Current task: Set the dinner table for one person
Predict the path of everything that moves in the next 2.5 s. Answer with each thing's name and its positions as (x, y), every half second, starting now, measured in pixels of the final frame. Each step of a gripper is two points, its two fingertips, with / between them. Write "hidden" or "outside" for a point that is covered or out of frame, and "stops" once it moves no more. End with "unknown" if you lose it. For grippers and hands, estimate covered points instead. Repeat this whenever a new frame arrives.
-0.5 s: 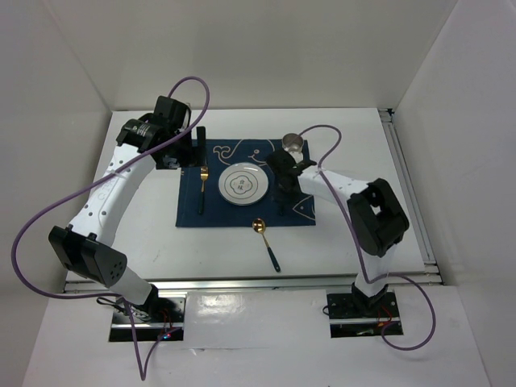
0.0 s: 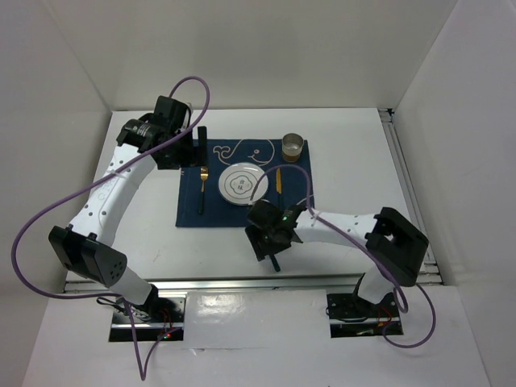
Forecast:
gold spoon with dark handle: (267, 244) (265, 252) (281, 215) hidden (296, 185) (296, 185)
robot's right gripper: (259, 257)/(274, 251) (269, 261)/(269, 261) (290, 212)/(293, 212) (294, 190)/(297, 190) (287, 189)/(308, 189) (330, 163)/(356, 174)

